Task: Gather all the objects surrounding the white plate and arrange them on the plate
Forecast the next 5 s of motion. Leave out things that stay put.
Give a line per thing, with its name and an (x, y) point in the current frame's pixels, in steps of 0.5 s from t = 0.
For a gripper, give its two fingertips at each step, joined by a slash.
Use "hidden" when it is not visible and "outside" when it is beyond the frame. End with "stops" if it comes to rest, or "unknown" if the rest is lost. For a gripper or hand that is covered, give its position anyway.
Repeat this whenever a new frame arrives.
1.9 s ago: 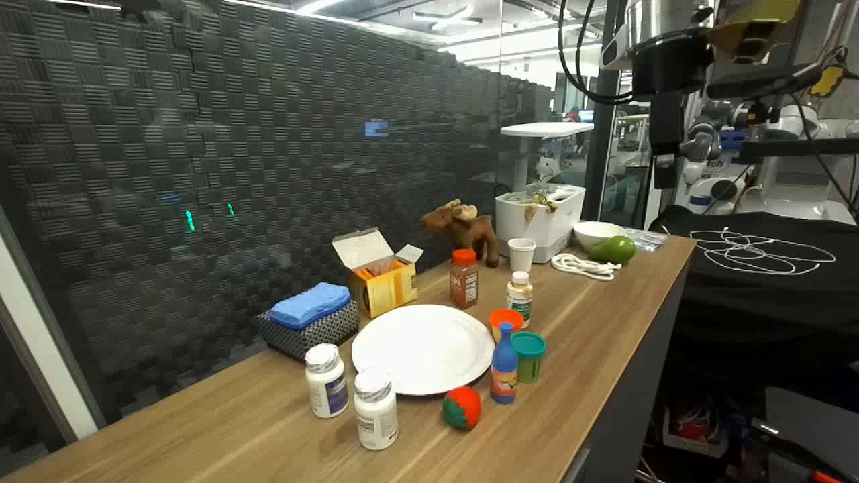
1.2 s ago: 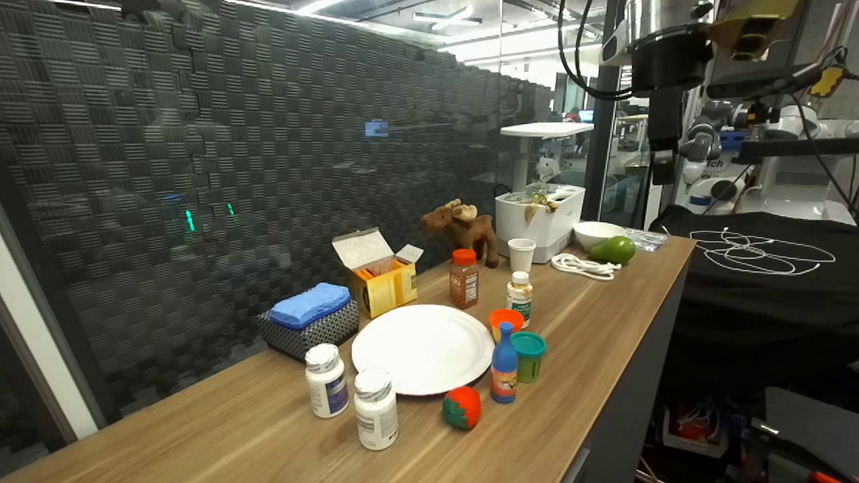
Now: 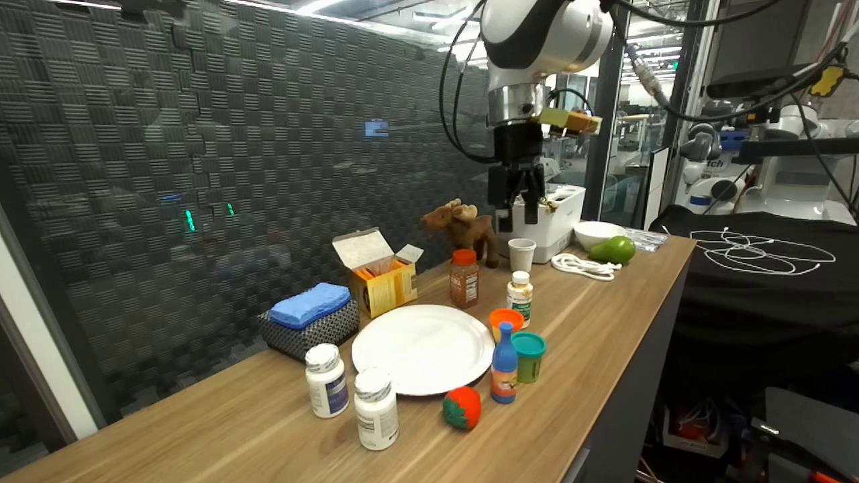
spice jar with red lid: (463, 278) (463, 278) (463, 278) (463, 278) (463, 278) (464, 277) (448, 244) (425, 249) (410, 286) (404, 300) (402, 308)
gripper: (531, 227)/(507, 235) (498, 229)/(471, 238) (497, 242)/(470, 259) (490, 250)/(462, 267) (483, 248)/(456, 263) (474, 258)/(458, 266) (466, 217)/(448, 223) (432, 218)/(413, 225) (420, 267)/(401, 276) (412, 273)/(394, 283) (409, 281)/(393, 291)

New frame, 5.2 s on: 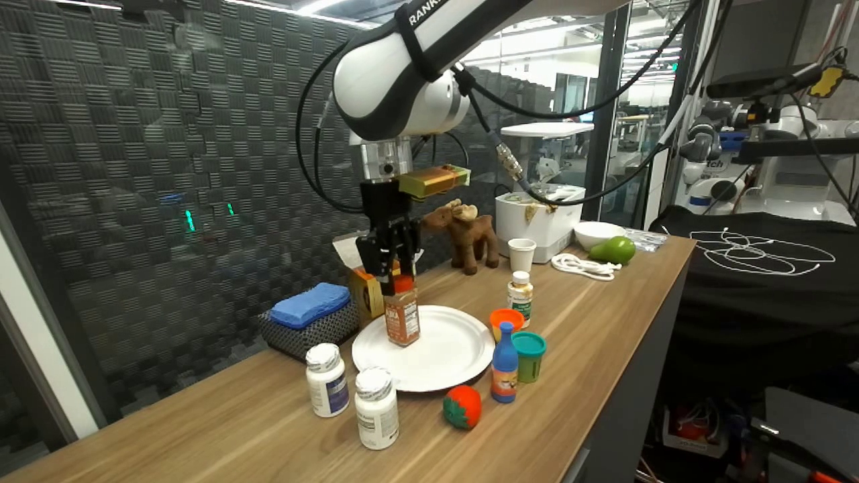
white bottle with purple label: (326, 380) (326, 380) (326, 380) (326, 380) (326, 380) (326, 380) (327, 380) (327, 371) (326, 354) (340, 313) (380, 329)
gripper: (409, 283)/(392, 295) (404, 266)/(376, 287) (371, 260)/(341, 283) (343, 285)/(311, 313) (343, 308)/(309, 342) (347, 324)/(312, 360) (345, 333)/(310, 372) (331, 345)/(309, 372) (325, 331)/(311, 349) (337, 285)/(323, 300) (376, 306)/(365, 322)

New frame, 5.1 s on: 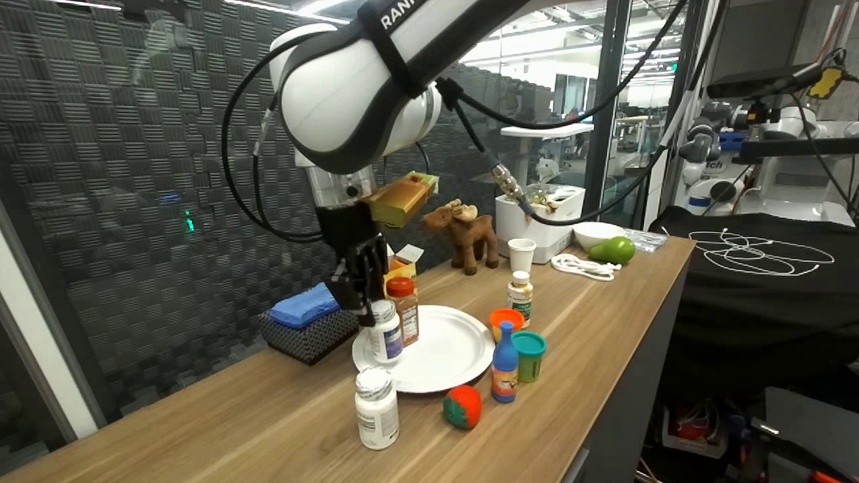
gripper: (380, 308)/(370, 324) (386, 309)/(376, 326) (388, 310)/(377, 327) (384, 288)/(356, 317) (363, 234)/(331, 258) (387, 208)/(356, 229) (386, 225)/(346, 248) (364, 280)/(298, 320) (372, 329)/(301, 379) (393, 348)/(335, 393) (380, 361)/(317, 409)

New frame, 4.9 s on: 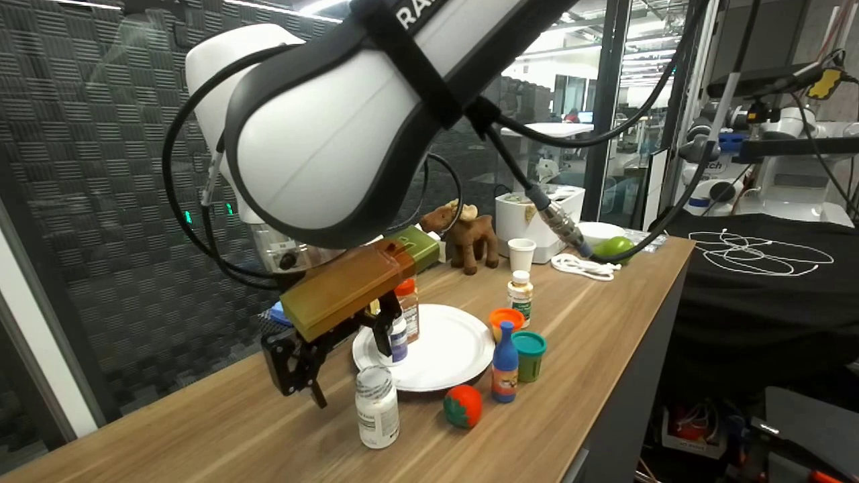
white pill bottle with white label: (376, 409) (375, 415) (374, 424) (374, 422) (382, 395) (408, 373) (429, 341) (432, 325) (421, 332) (409, 344) (398, 358)
gripper: (382, 354)/(323, 400) (375, 382)/(305, 433) (390, 392)/(320, 444) (392, 402)/(354, 429) (397, 368)/(358, 389) (425, 356)/(386, 372) (450, 330)/(416, 341) (449, 316)/(417, 324) (436, 322)/(405, 330) (423, 335)/(392, 343) (409, 349)/(376, 359)

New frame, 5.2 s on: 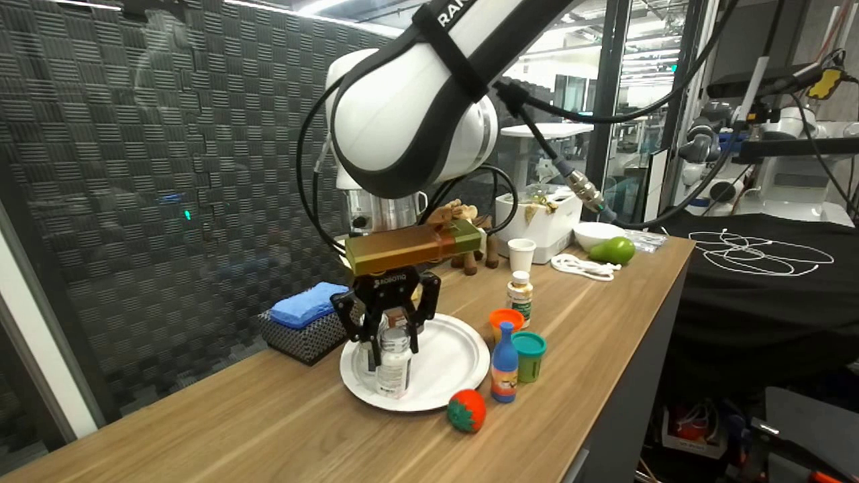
gripper: (412, 351)/(379, 362) (424, 347)/(377, 367) (417, 330)/(355, 360) (481, 316)/(405, 342) (508, 328)/(429, 353) (517, 314)/(442, 336) (552, 257)/(492, 266) (549, 267)/(492, 267) (545, 291)/(490, 288) (548, 291)/(496, 286) (533, 289)/(511, 287)

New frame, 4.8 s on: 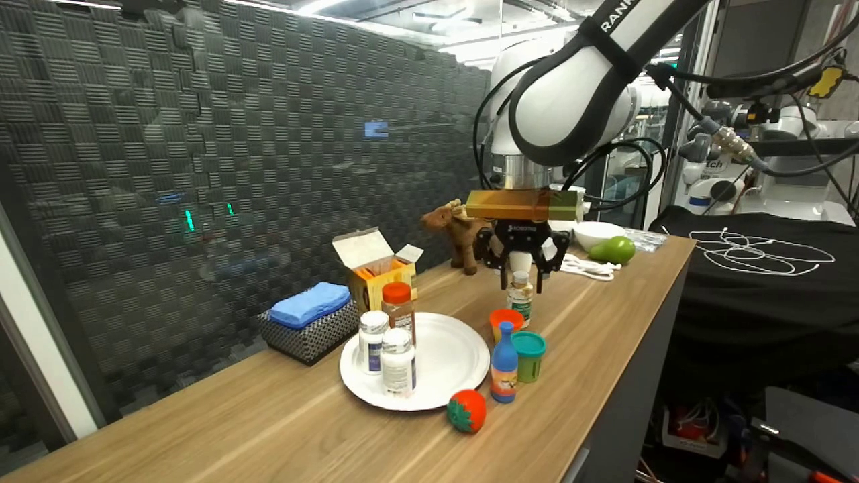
small bottle with green label: (519, 301) (522, 298) (508, 279) (479, 258) (450, 267) (433, 296) (421, 311) (418, 322) (410, 321) (407, 329) (405, 334)
gripper: (540, 292)/(506, 288) (531, 286)/(515, 285) (522, 278)/(506, 277) (486, 237)/(469, 236) (457, 252)/(439, 252) (441, 282)/(423, 283) (430, 295)/(410, 296) (427, 306)/(408, 308) (419, 305)/(400, 306) (416, 314)/(397, 315) (420, 317)/(387, 319)

